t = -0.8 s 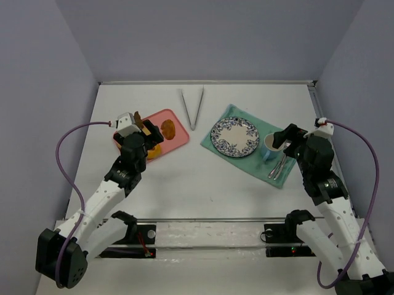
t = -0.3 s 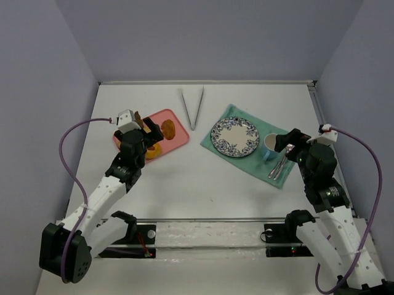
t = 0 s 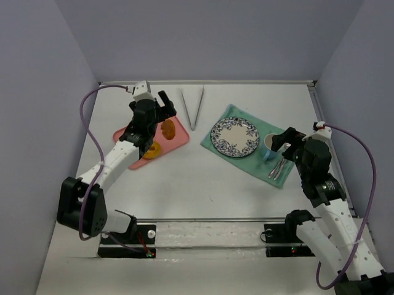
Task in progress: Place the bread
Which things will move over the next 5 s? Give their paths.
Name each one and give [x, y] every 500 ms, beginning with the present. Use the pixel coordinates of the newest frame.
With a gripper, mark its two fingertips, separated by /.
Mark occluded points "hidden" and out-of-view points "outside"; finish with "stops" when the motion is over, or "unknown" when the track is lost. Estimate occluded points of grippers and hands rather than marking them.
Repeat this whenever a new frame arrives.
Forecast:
metal tongs: [192, 109] [192, 109] [192, 109] [194, 108] [190, 114] [179, 129] [172, 138] [168, 142] [169, 140] [203, 143] [226, 147]
flat orange-brown bread: [168, 129] [168, 129] [168, 129] [168, 129] [168, 129] hidden hidden hidden hidden [236, 129] [236, 134]
robot's left gripper: [152, 109]/[171, 103] [178, 101]/[196, 100] [183, 113]/[200, 115] [187, 108]/[203, 110] [190, 112]/[194, 113] [178, 117]/[186, 117] [165, 142]/[175, 140] [162, 147]/[174, 146] [166, 145]/[171, 144] [204, 141]/[210, 143] [219, 148]/[230, 154]
robot's right gripper: [274, 136]/[294, 143] [274, 136]/[294, 143] [272, 137]/[292, 144] [273, 136]/[293, 143] [274, 136]/[294, 143] [270, 136]/[289, 142] [265, 137]/[284, 141] stops

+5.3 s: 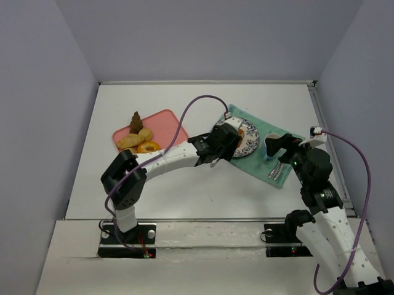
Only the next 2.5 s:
metal tongs: [227, 149] [206, 137] [182, 128] [158, 119] [180, 115] [195, 120]
robot's left gripper: [219, 146]/[230, 152] [186, 136]/[200, 138] [139, 136]/[153, 133] [153, 123]/[165, 121] [183, 116]/[197, 115] [185, 115]/[203, 114]

